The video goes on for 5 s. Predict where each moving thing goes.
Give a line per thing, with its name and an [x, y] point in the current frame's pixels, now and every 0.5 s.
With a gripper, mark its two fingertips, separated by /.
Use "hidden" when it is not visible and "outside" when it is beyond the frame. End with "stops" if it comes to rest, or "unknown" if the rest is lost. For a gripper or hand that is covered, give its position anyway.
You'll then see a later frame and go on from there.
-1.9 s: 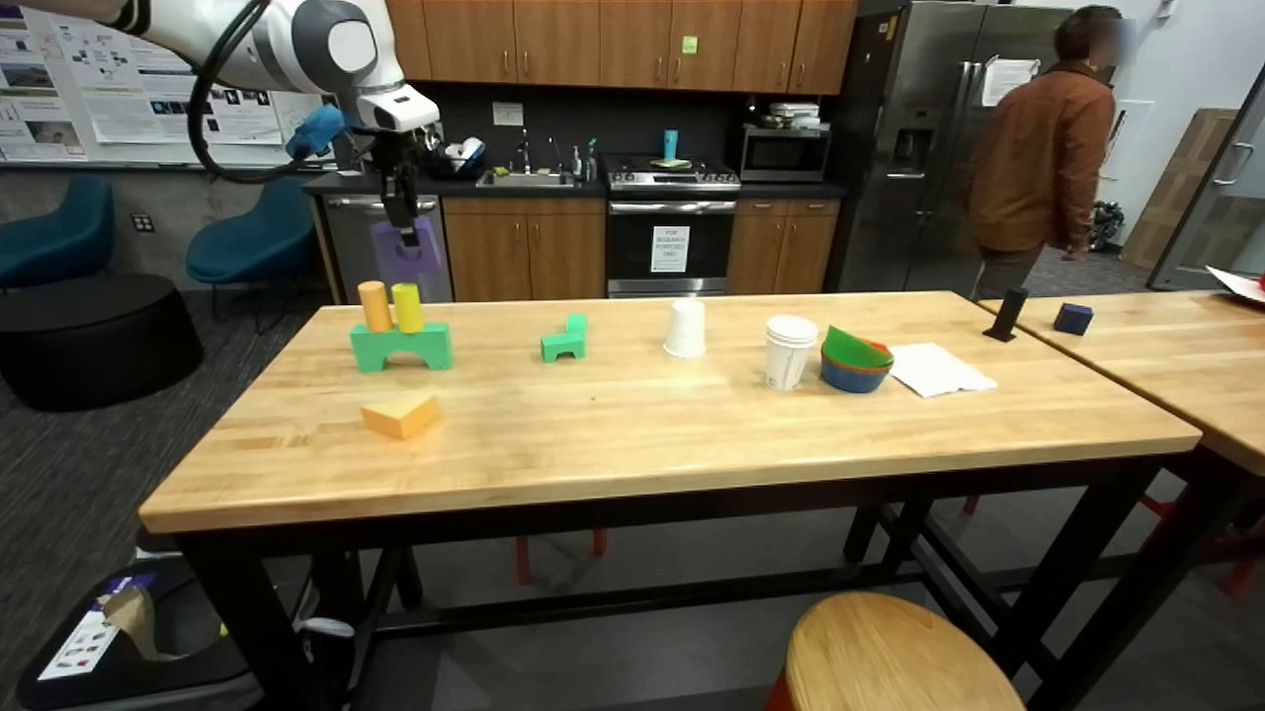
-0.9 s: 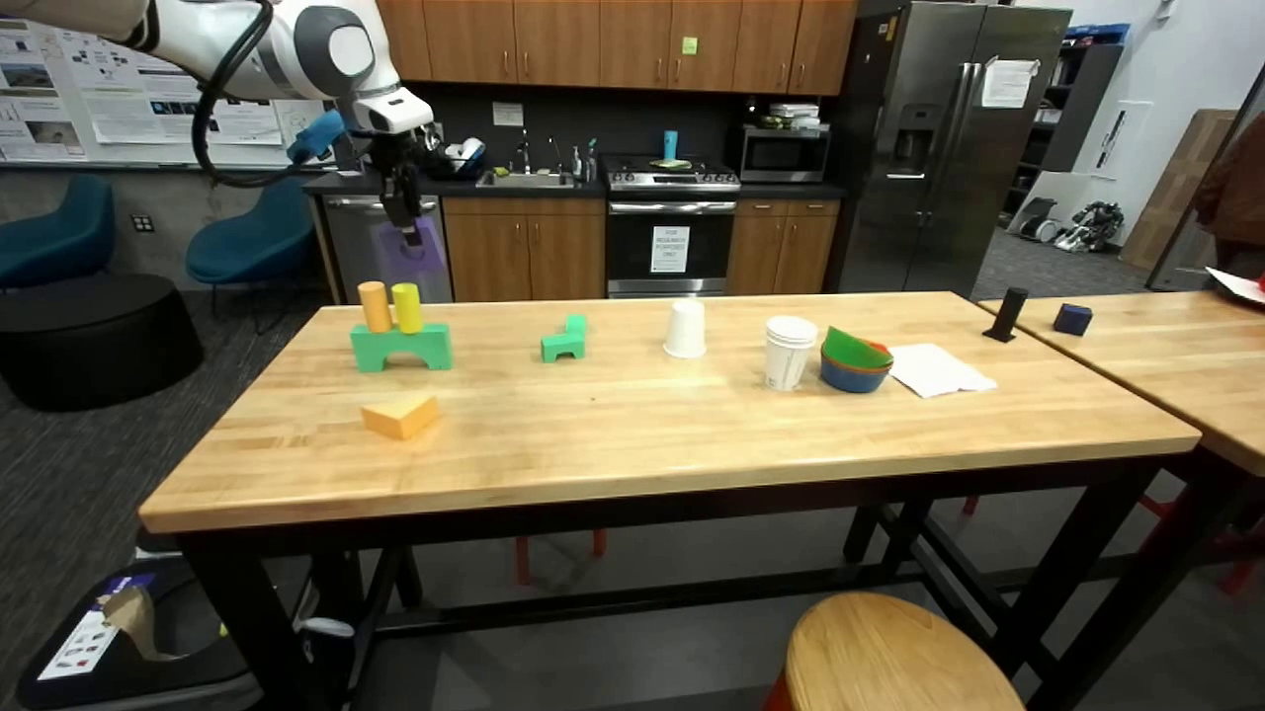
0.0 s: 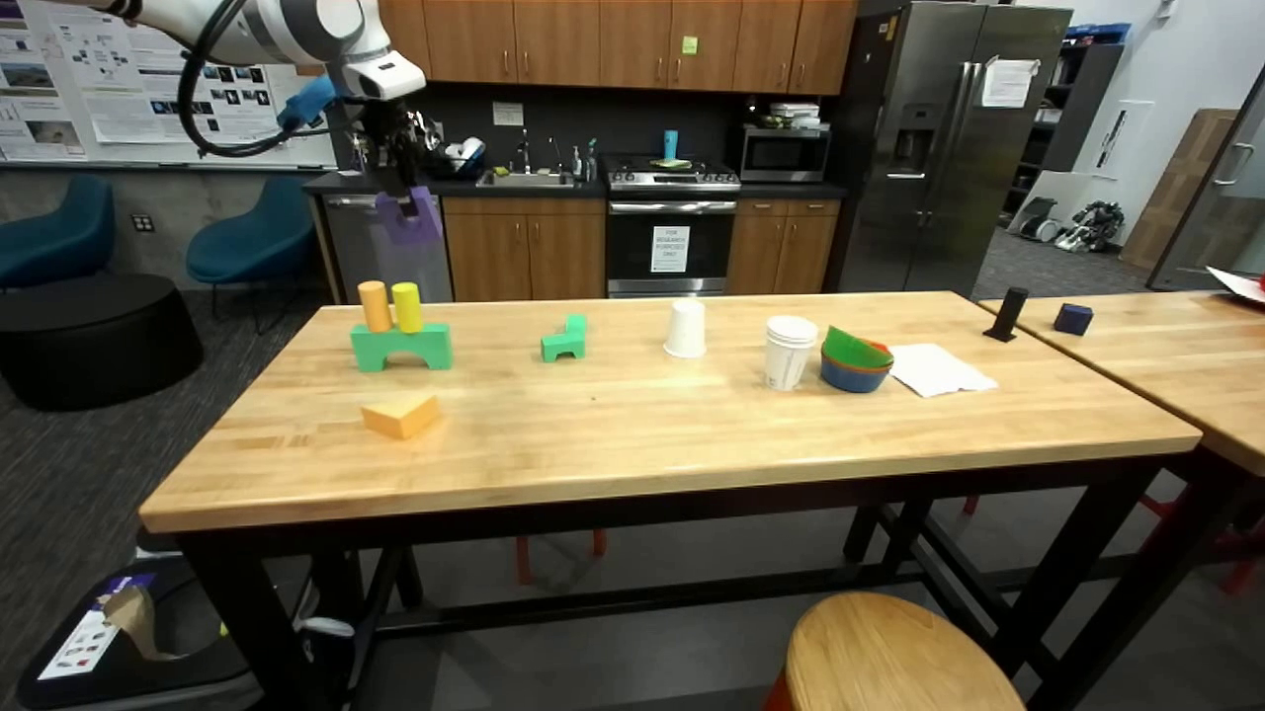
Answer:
purple block with round hole: [409, 215] [409, 215] [409, 215] [409, 215] [409, 216] [408, 219] [403, 224] [396, 230] [383, 238] [373, 247] [372, 253]
gripper: [412, 215]/[415, 204] [412, 215]/[415, 204] [412, 215]/[415, 204] [412, 215]/[415, 204] [412, 215]/[415, 204] [412, 218]/[415, 207] [405, 223]/[411, 213] [397, 228]/[405, 219] [381, 233]/[389, 225] [374, 244]/[383, 236] [374, 250]/[382, 242]

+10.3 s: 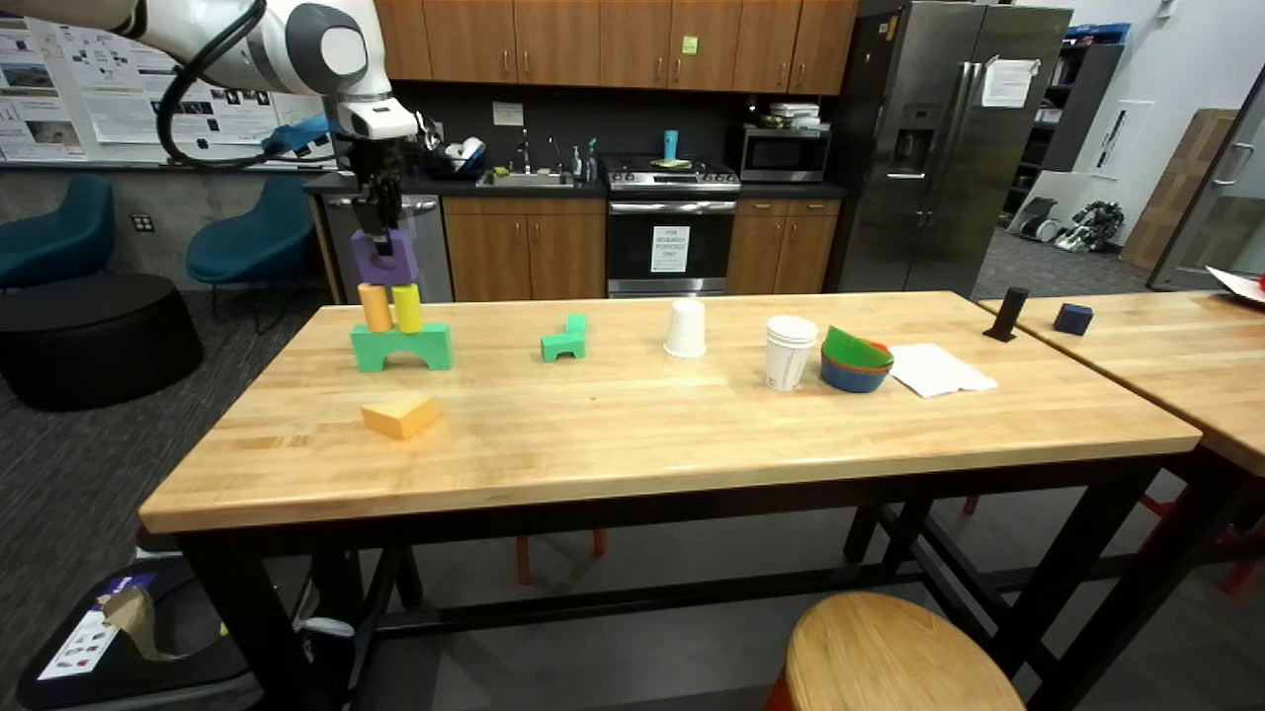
gripper: [387, 256]/[394, 247] [386, 257]/[393, 248] [384, 258]/[391, 249] [383, 261]/[390, 252] [383, 261]/[390, 251] [378, 261]/[392, 243] [378, 261]/[392, 242] [378, 261]/[392, 242] [377, 262]/[393, 241] [362, 234]/[378, 213] [347, 190]/[363, 170]

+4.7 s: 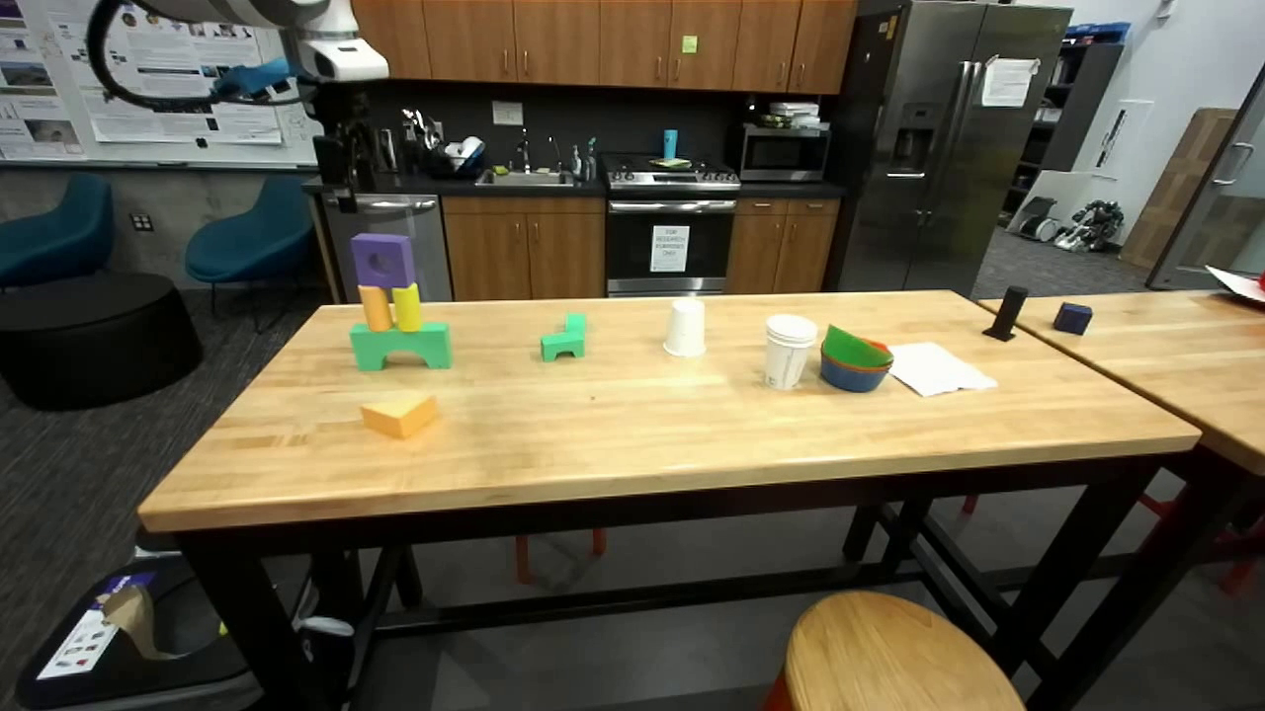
gripper: [352, 214]/[368, 194] [354, 188]/[366, 168] [377, 189]/[363, 169] [397, 195]/[353, 175] [411, 198]/[353, 179] [412, 199]/[353, 181] [427, 199]/[353, 191] [428, 203]/[348, 200] [431, 203]/[351, 203] [429, 208]/[350, 207] [414, 224]/[339, 223]

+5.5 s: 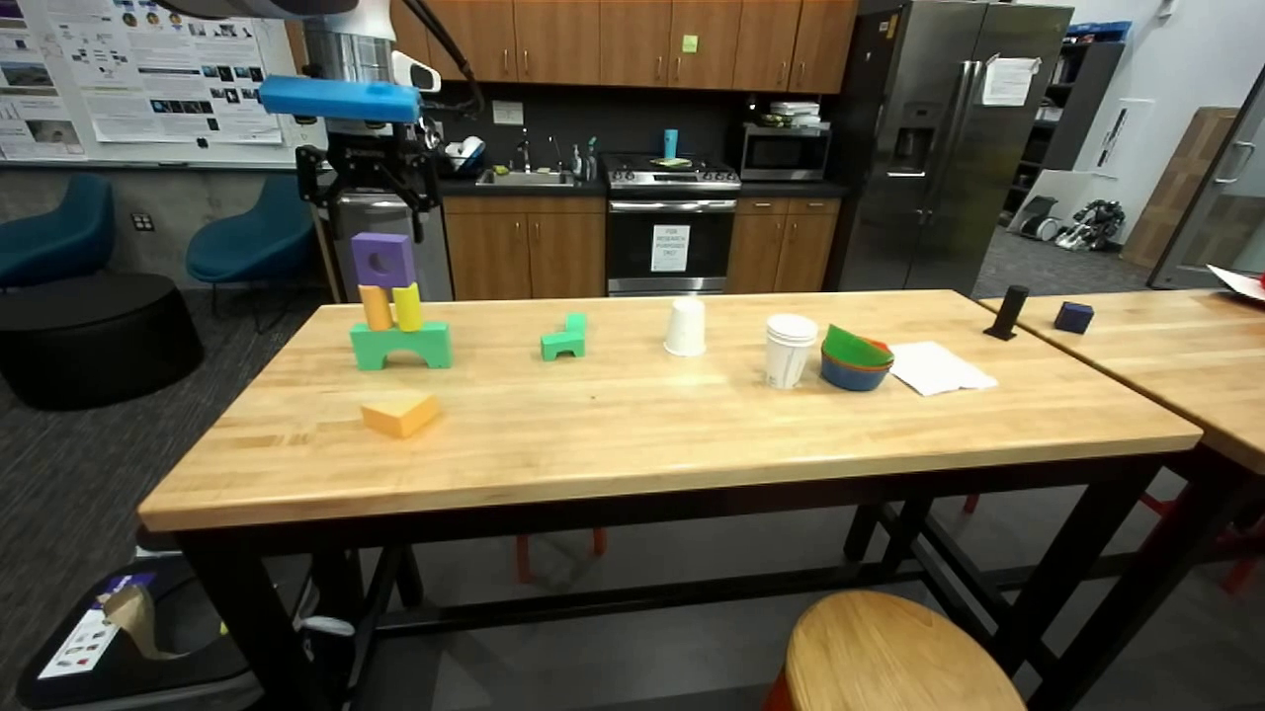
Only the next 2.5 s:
gripper: [416, 245]/[342, 243] [402, 262]/[325, 259] [386, 277]/[302, 274] [378, 298]/[292, 295] [381, 323]/[301, 318] [369, 331]/[280, 332]

